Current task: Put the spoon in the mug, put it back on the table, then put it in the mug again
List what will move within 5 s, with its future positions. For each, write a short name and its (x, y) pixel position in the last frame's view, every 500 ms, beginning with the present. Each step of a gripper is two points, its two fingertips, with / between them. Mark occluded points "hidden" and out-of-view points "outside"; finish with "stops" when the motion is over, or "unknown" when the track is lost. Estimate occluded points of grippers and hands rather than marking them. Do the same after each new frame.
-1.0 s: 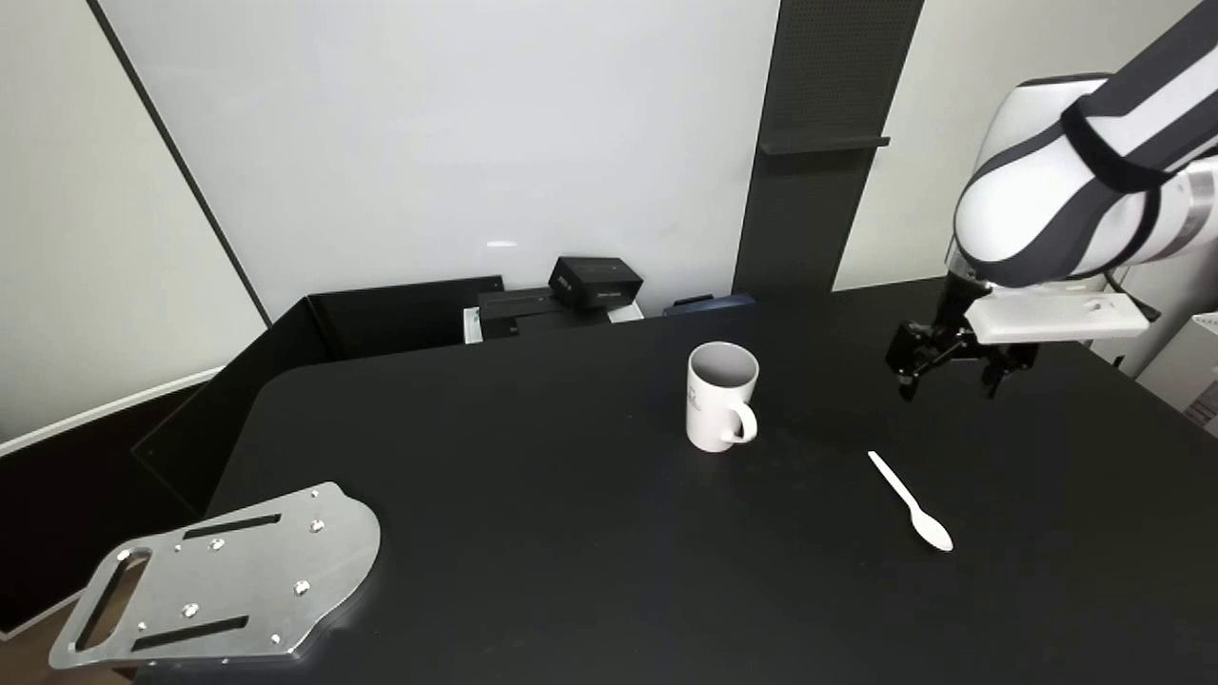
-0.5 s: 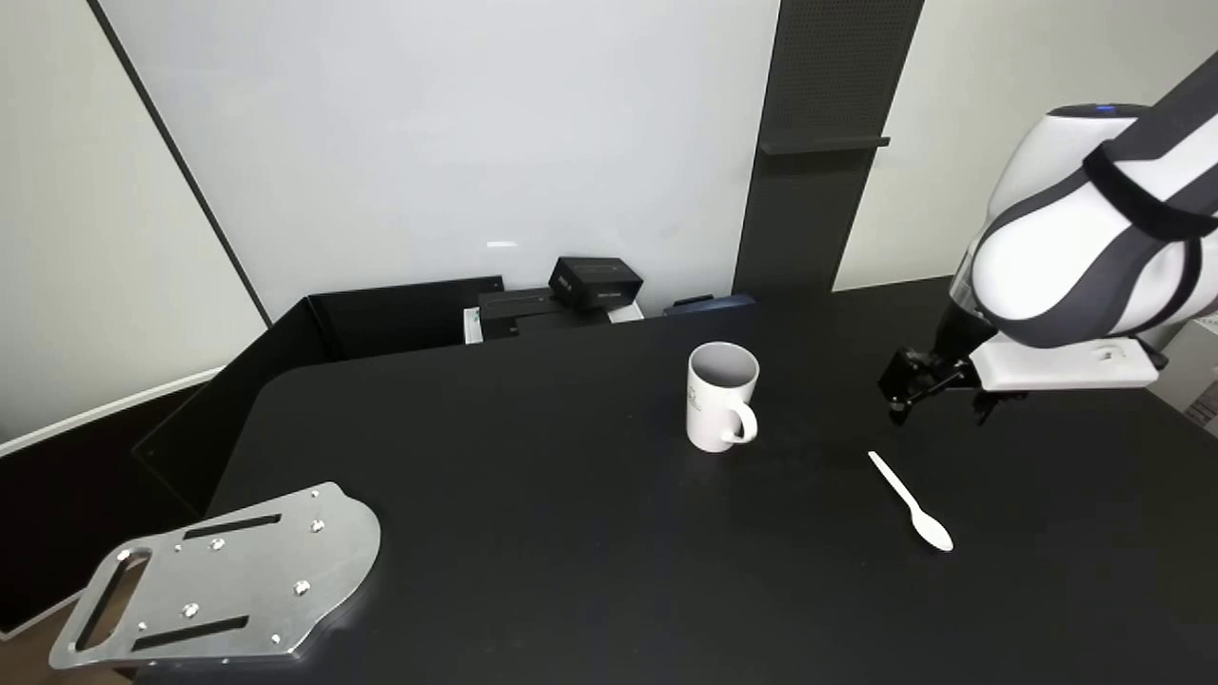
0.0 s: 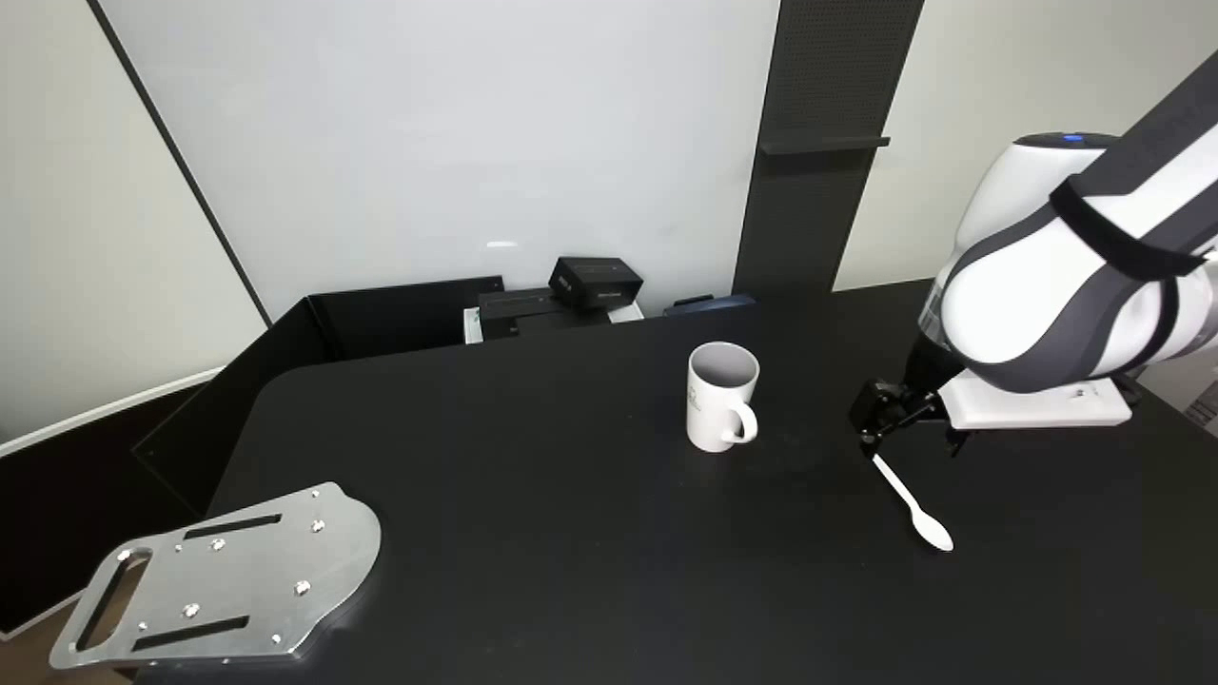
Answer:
white plastic spoon: (913, 506) (913, 506) (913, 506) (913, 506) (913, 506) (913, 506) (911, 507) (901, 507) (875, 494) (835, 462) (810, 416)
gripper: (944, 447)/(870, 450) (945, 448)/(871, 450) (945, 450)/(871, 453) (947, 468)/(874, 472) (946, 484)/(875, 490) (939, 491)/(869, 498) (923, 499)/(868, 505) (896, 495)/(877, 497) (877, 487)/(868, 488) (832, 452)/(822, 451) (806, 410)/(796, 409)

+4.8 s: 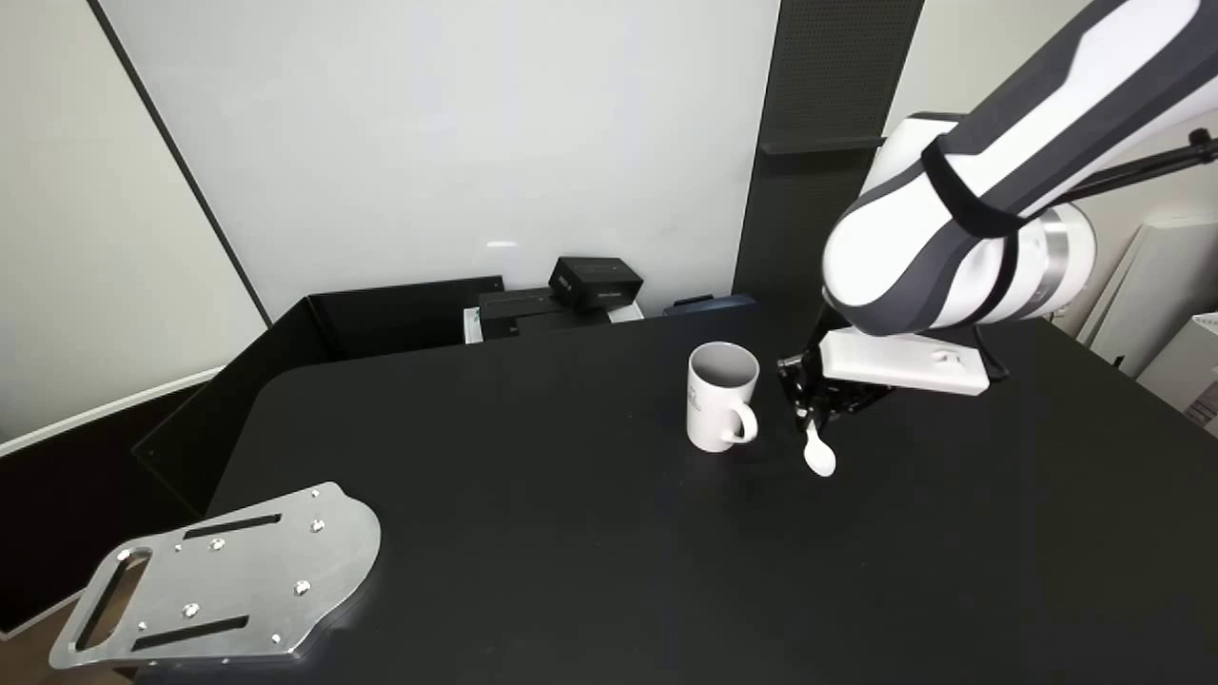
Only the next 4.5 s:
white plastic spoon: (813, 434) (806, 389) (795, 350) hidden hidden hidden hidden hidden (727, 401) (721, 405)
gripper: (814, 427)/(803, 426) (808, 386)/(797, 384) (798, 344)/(787, 342) (760, 321)/(750, 321) (736, 315)/(726, 315) (736, 321)/(726, 321) (751, 322)/(720, 321) (777, 310)/(711, 307) (808, 304)/(734, 308) (856, 319)/(778, 344)

